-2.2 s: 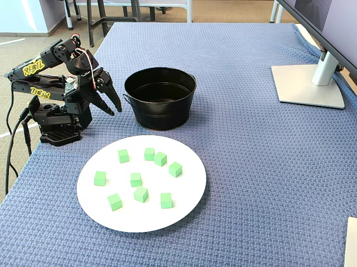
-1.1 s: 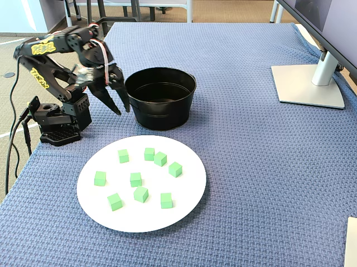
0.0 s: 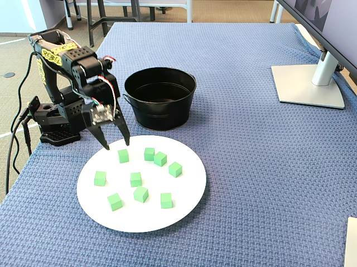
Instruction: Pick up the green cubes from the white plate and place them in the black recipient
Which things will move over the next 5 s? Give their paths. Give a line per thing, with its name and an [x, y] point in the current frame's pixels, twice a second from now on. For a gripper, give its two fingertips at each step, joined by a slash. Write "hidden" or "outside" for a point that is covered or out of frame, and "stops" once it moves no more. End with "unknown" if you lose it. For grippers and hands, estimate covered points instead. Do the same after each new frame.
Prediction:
green cube: [123, 156] [123, 156] [123, 156] [121, 158] [124, 128] [134, 83] [146, 86] [146, 105] [146, 105] hidden hidden
gripper: [111, 151]/[121, 149] [112, 160]/[121, 157] [115, 160]/[126, 156] [117, 165]/[124, 162] [117, 154]/[119, 153] [131, 80]/[133, 79] [143, 80]/[157, 74] [129, 95]/[137, 93] [133, 143]/[142, 142] [136, 155]/[147, 154] [139, 157]/[150, 156]

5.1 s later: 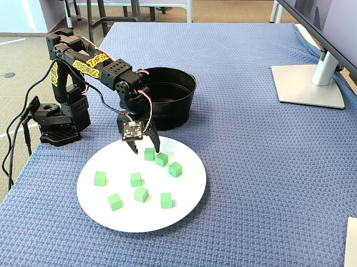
green cube: [150, 154] [148, 154] [143, 147] [142, 107] [144, 72] hidden hidden hidden hidden hidden hidden
green cube: [162, 160] [162, 160] [162, 160] [162, 160] [162, 160] [162, 160] [162, 160] [162, 160] [162, 160] [160, 160] [155, 136]
gripper: [140, 156]/[151, 155] [139, 158]/[149, 157] [139, 157]/[141, 157] [137, 99]/[139, 99] [144, 81]/[151, 78] [136, 96]/[146, 93] [143, 153]/[149, 154] [150, 158]/[158, 161] [157, 153]/[163, 157] [157, 157]/[164, 160] [155, 149]/[157, 149]

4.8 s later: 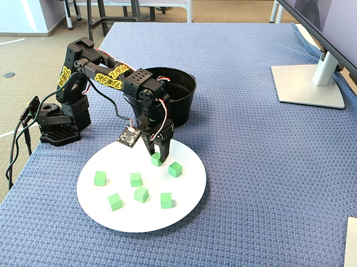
green cube: [157, 160] [152, 102] [154, 81] [162, 103] [162, 103] hidden hidden hidden hidden [162, 103] [162, 103]
green cube: [175, 170] [175, 170] [175, 170] [175, 170] [175, 170] [175, 170] [175, 170] [175, 170] [173, 168] [161, 130] hidden
gripper: [156, 159]/[157, 160] [146, 99]/[147, 99] [153, 77]/[155, 76] [150, 71]/[162, 66] [154, 138]/[162, 141] [164, 163]/[172, 167] [168, 165]/[177, 169] [169, 168]/[177, 172] [168, 171]/[170, 172] [156, 139]/[157, 140] [151, 79]/[153, 78]

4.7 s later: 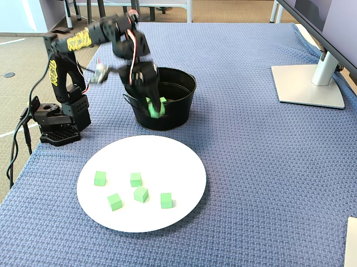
green cube: [136, 180] [136, 180] [136, 180] [136, 180] [136, 180] [136, 180] [136, 180] [136, 171] [136, 163] [142, 124] [153, 87]
gripper: [150, 112]/[152, 113] [156, 81]/[158, 81] [152, 73]/[162, 70] [143, 129]/[153, 126] [127, 174]/[137, 171] [126, 183]/[138, 180] [129, 190]/[148, 184] [129, 189]/[142, 185] [130, 188]/[133, 187] [143, 109]/[145, 109] [150, 84]/[152, 83]

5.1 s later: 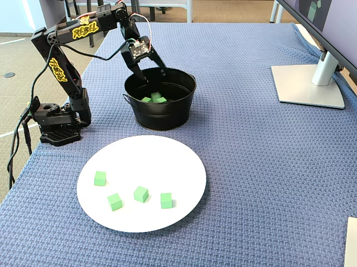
green cube: [162, 103] [162, 103] [162, 103] [162, 103] [162, 103] [162, 103] [162, 103] [162, 103] [162, 103] [162, 103] [170, 102]
green cube: [166, 201] [166, 201] [166, 201] [166, 201] [166, 201] [166, 201] [160, 204] [149, 177] [149, 110] [157, 84] [160, 96]
gripper: [151, 85]/[160, 80] [146, 93]/[160, 87] [139, 152]/[155, 147] [142, 188]/[160, 182] [153, 208]/[170, 200] [153, 211]/[168, 204] [155, 209]/[159, 207] [150, 192]/[152, 191] [145, 111]/[147, 110] [157, 83]/[158, 82] [158, 82]/[168, 75]

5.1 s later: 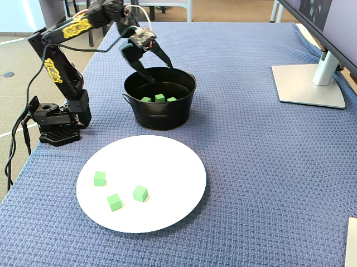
green cube: [141, 193] [141, 193] [141, 193] [141, 193] [138, 195] [133, 197] [131, 195] [128, 193] stops
gripper: [158, 83]/[168, 75] [156, 145]/[169, 134] [148, 184]/[161, 174] [136, 202]/[149, 193] [137, 204]/[148, 195] [138, 204]/[138, 204] [137, 205]/[154, 193] [132, 198]/[149, 185] [128, 192]/[144, 180] [125, 185]/[140, 175] [119, 191]/[135, 182]

